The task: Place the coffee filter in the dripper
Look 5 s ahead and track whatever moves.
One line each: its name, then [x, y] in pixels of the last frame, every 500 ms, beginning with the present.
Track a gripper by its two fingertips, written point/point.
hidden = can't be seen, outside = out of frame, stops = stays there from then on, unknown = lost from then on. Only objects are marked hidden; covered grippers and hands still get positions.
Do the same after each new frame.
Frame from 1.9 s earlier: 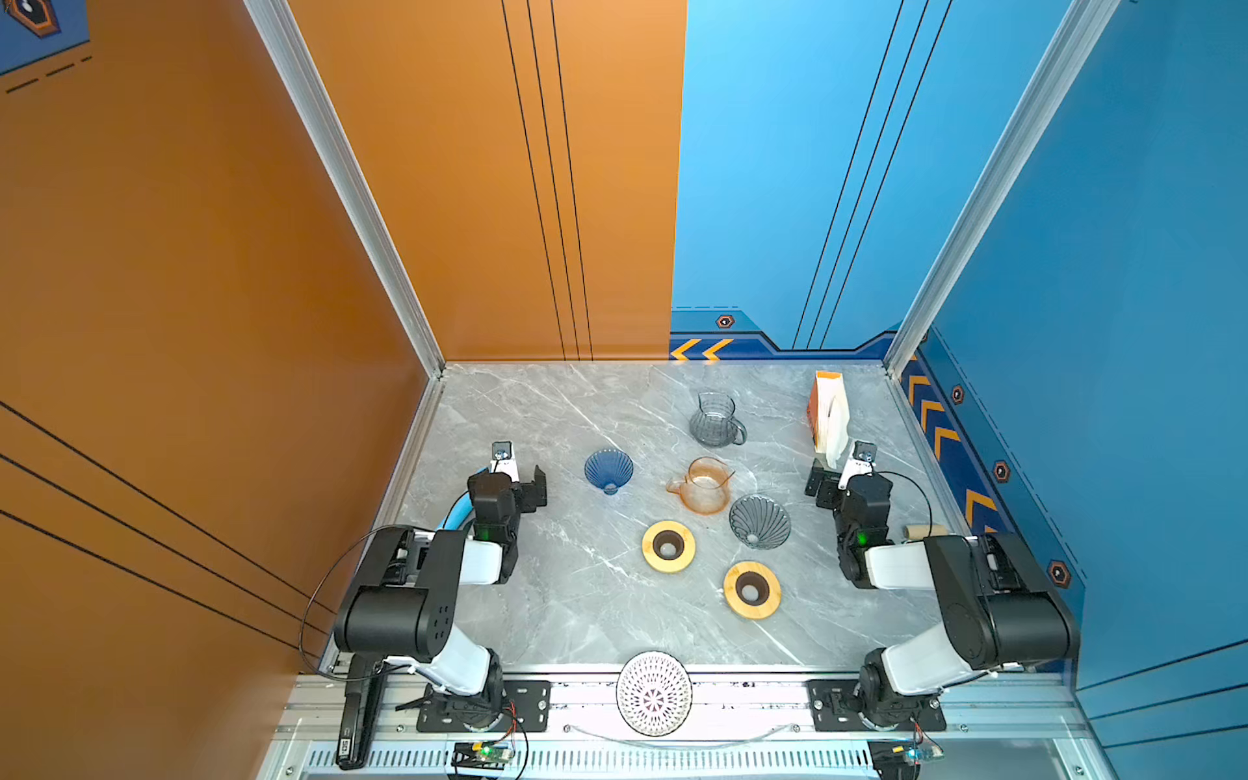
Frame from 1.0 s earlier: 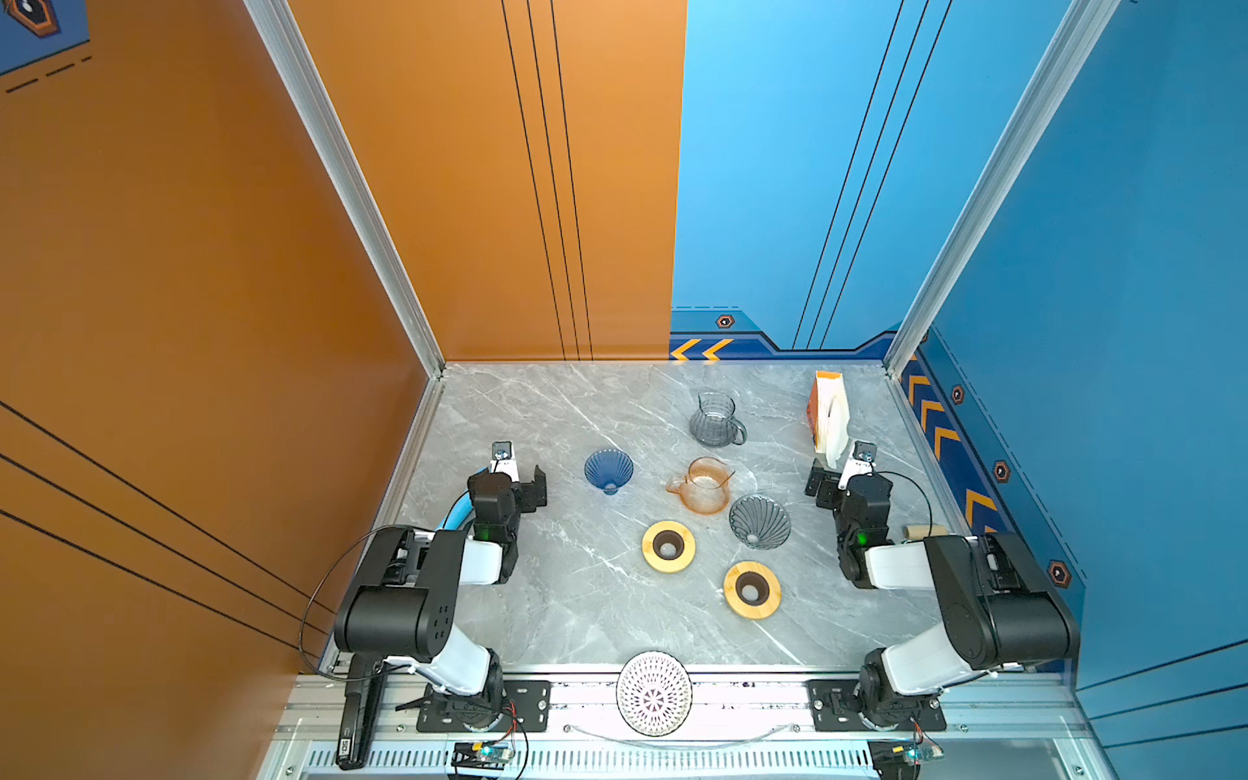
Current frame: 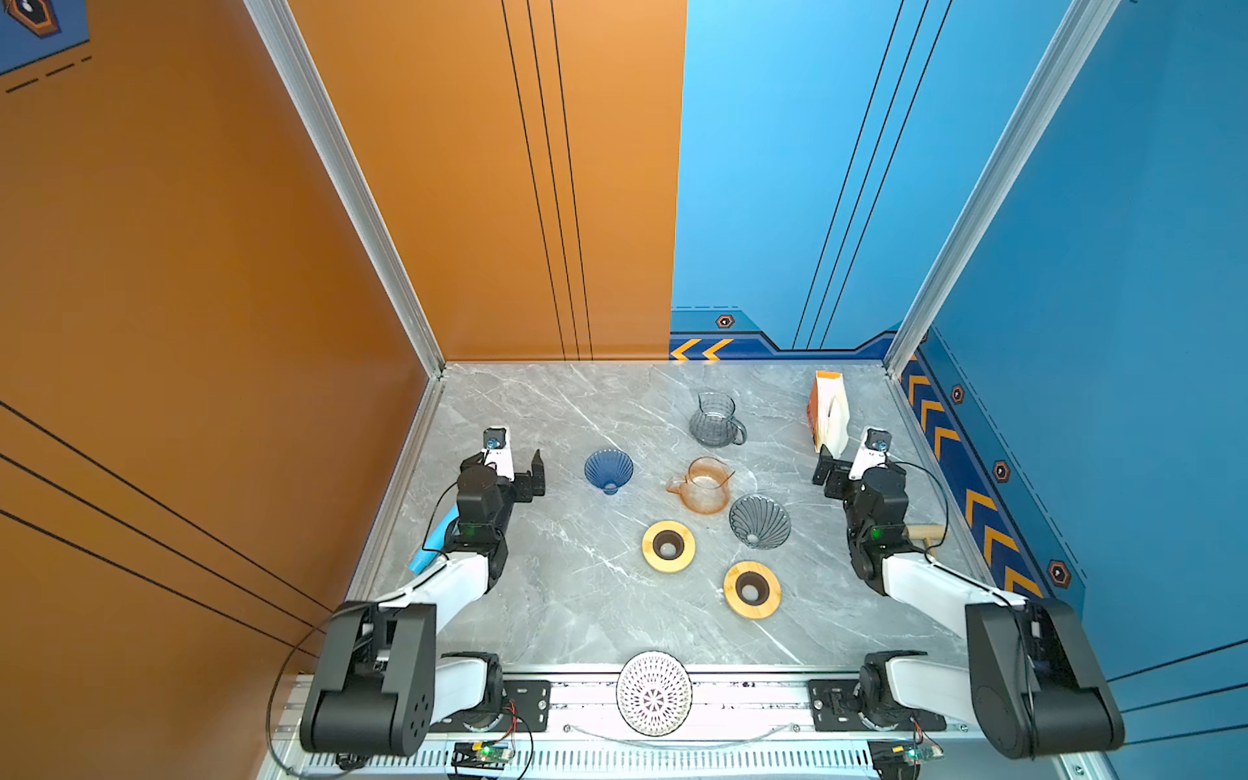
robot's left gripper: [489, 452]/[538, 453] [496, 433]/[548, 433] [532, 481]/[579, 481] [582, 544]/[622, 541] [611, 561]/[641, 551] [633, 569]/[657, 558] [652, 563]/[670, 552] [656, 562]/[670, 554] [659, 560]/[670, 554] [666, 556]/[672, 552] [668, 554]/[673, 551]
robot's right gripper: [826, 448]/[877, 457] [818, 417]/[871, 418] [767, 433]/[813, 417] [731, 480]/[769, 452] [729, 500]/[765, 470] stops

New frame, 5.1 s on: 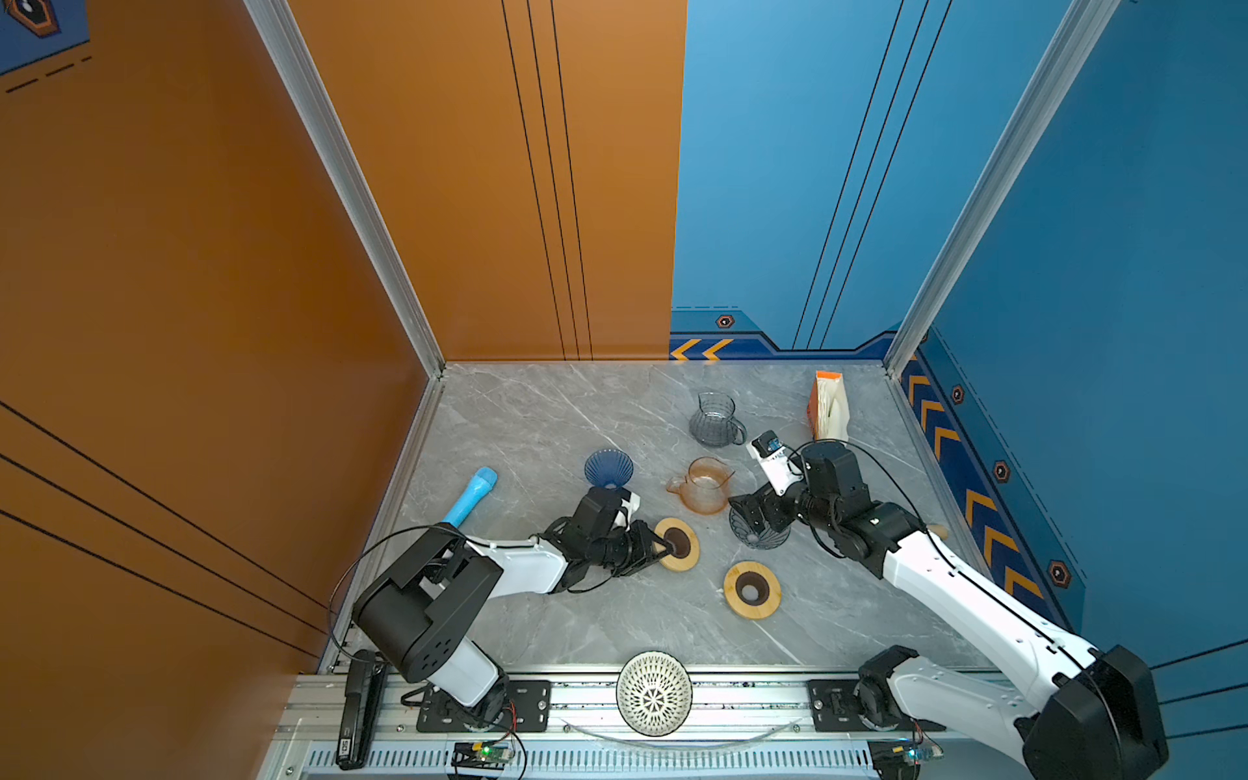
wooden ring holder: [675, 544] [675, 538] [671, 519] [695, 491] [709, 473] stops
robot's left gripper: [668, 554]/[673, 550] [666, 549]/[670, 547] [659, 528]/[665, 527] [684, 498]/[689, 496] [701, 475]/[705, 473] [703, 477]/[708, 474] [704, 472]/[708, 470] [700, 469]/[706, 464] [696, 467]/[703, 462] [685, 464]/[691, 459] [671, 458]/[684, 453]
robot's right gripper: [732, 499]/[771, 470] [730, 497]/[769, 468] [741, 487]/[785, 462] [744, 490]/[788, 466] [755, 484]/[801, 462] [756, 484]/[802, 462] [754, 484]/[799, 462] [756, 483]/[801, 462] [755, 483]/[801, 462] [750, 484]/[794, 466] [765, 463]/[789, 460]

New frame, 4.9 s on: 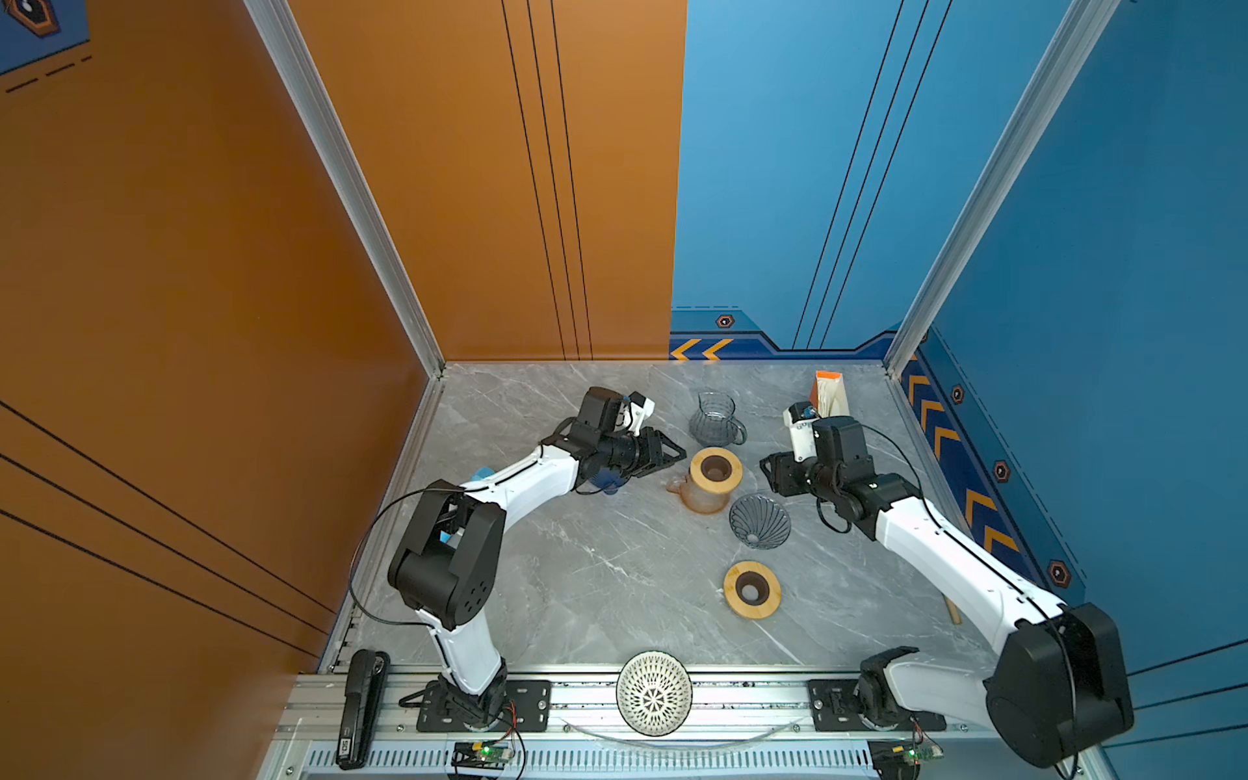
robot's left gripper: [674, 460]/[685, 454] [642, 457]/[667, 454] [595, 466]/[623, 461] [573, 472]/[602, 466] [562, 474]/[591, 470] [568, 480]/[595, 476] [578, 470]/[600, 465] [587, 473]/[605, 470] stops
robot's right gripper: [764, 464]/[791, 459] [761, 463]/[768, 462] [738, 469]/[745, 469] [742, 463]/[754, 462] [742, 464]/[773, 454] [732, 481]/[774, 459] stops

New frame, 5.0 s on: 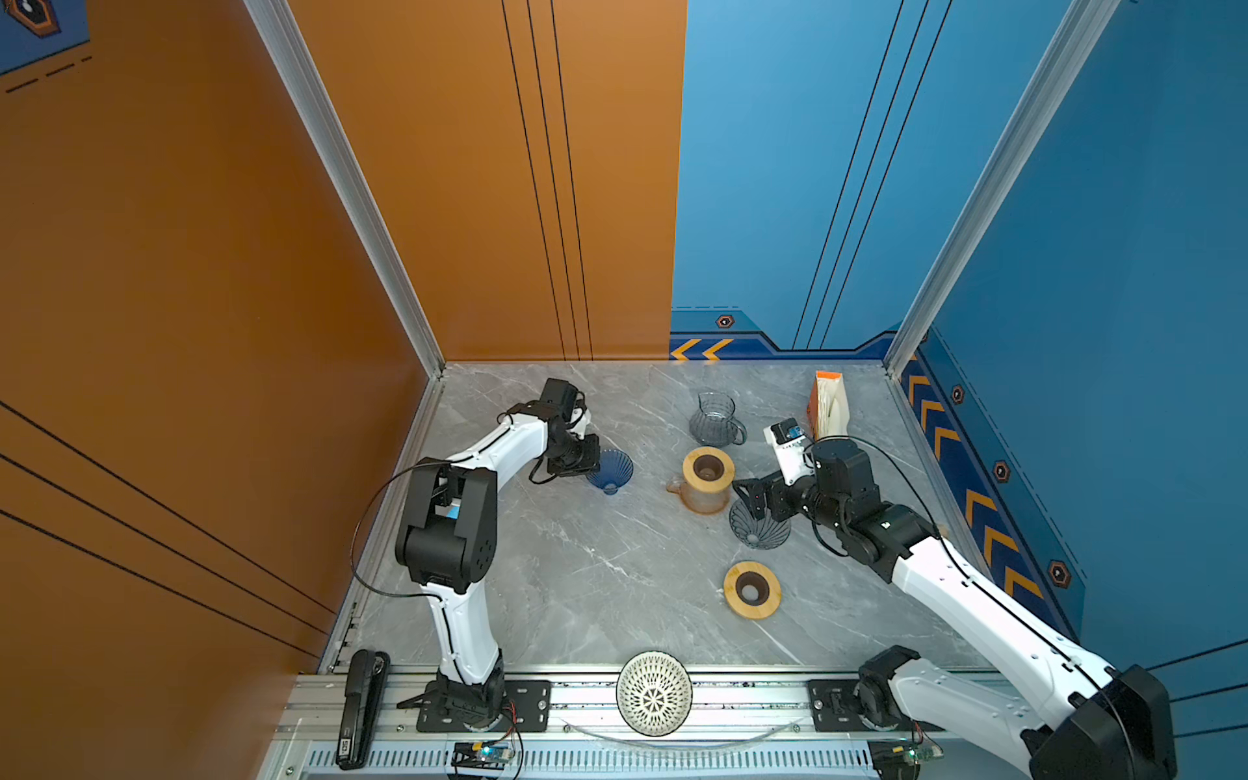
wooden ring holder: [708, 468] [708, 468] [708, 468] [708, 468] [708, 469] [710, 471] [709, 473] [703, 476] [680, 477] [657, 486] [640, 493]
blue ribbed dripper: [608, 470] [610, 466] [617, 455] [648, 439] [688, 444] [709, 451] [707, 459] [703, 462] [680, 462] [658, 471] [642, 478]
amber glass carafe: [704, 486] [704, 486] [704, 486] [704, 486] [704, 486] [704, 486] [704, 487] [701, 491] [680, 493] [658, 501] [642, 507]
robot's left gripper: [593, 470]/[600, 468] [596, 469]/[598, 469] [597, 456]/[599, 455] [633, 437]/[635, 437] [676, 436]/[678, 436] [698, 446]/[699, 446] [694, 455]/[696, 455] [688, 457]/[689, 457] [665, 456]/[667, 457] [639, 467]/[641, 468] [625, 472]/[627, 473]
robot's right gripper: [736, 483]/[779, 463] [736, 482]/[779, 463] [736, 482]/[779, 463] [739, 482]/[783, 462] [750, 484]/[796, 466] [759, 484]/[806, 467] [760, 483]/[808, 466] [759, 485]/[806, 468] [749, 484]/[794, 467] [726, 477]/[769, 460] [690, 473]/[728, 456]

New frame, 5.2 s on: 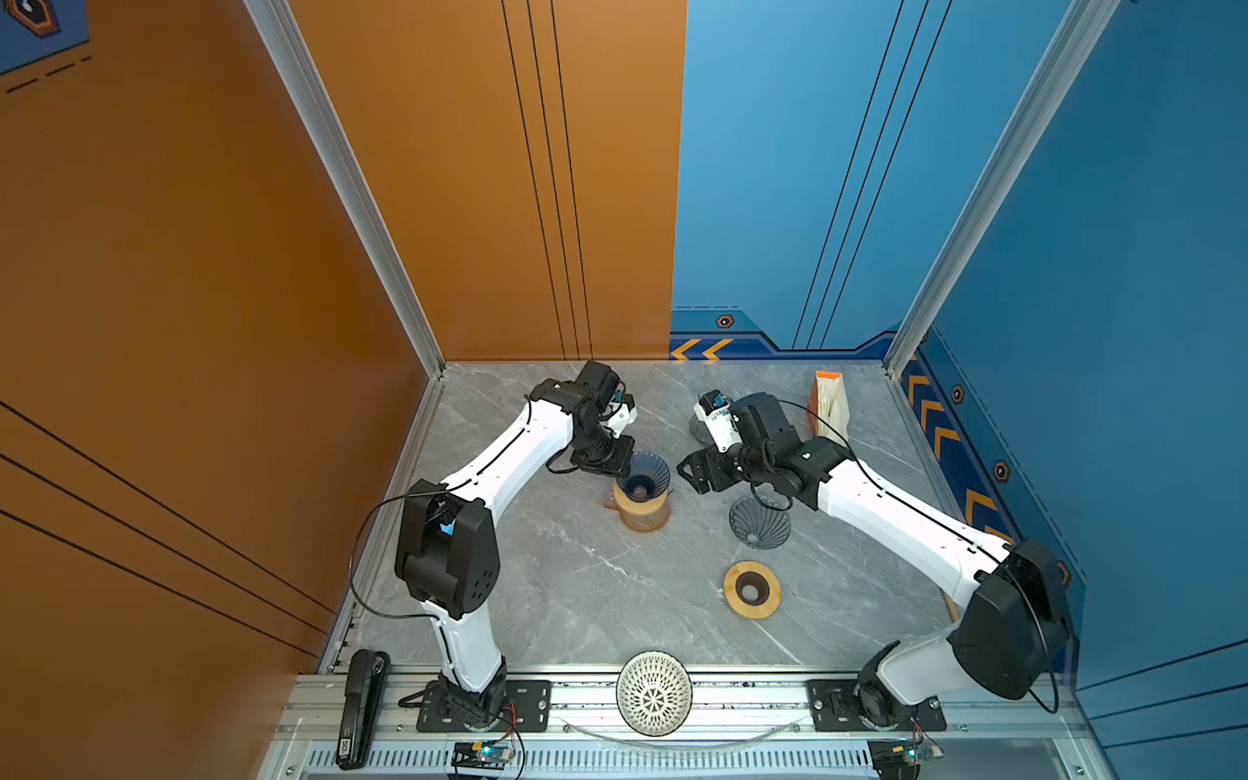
robot's right gripper: [681, 469]/[716, 452] [662, 468]/[685, 457] [664, 472]/[675, 468] [663, 470]/[669, 468] stops

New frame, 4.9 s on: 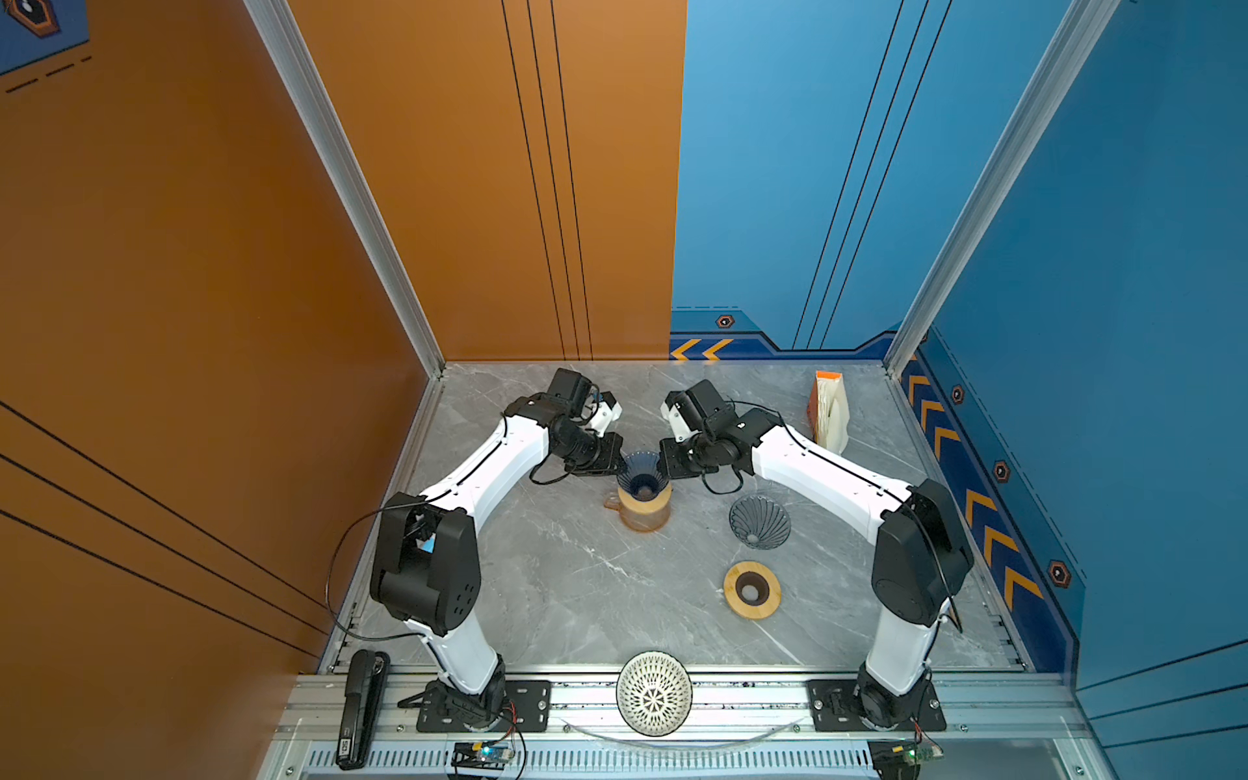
robot's left gripper: [625, 471]/[627, 471] [623, 472]/[625, 472] [623, 471]/[625, 471] [616, 473]/[627, 474] [609, 459]/[631, 460] [587, 421]/[624, 427] [569, 435]/[616, 444] [553, 438]/[601, 445] stops
robot's right gripper: [661, 468]/[662, 468] [660, 469]/[661, 469] [654, 472]/[659, 471] [646, 482]/[659, 480] [653, 470]/[669, 466] [704, 429]/[724, 424] [806, 427]/[828, 428] [838, 445]/[853, 448] [843, 433]/[853, 435] [840, 434]/[842, 435] [841, 432]/[842, 432]

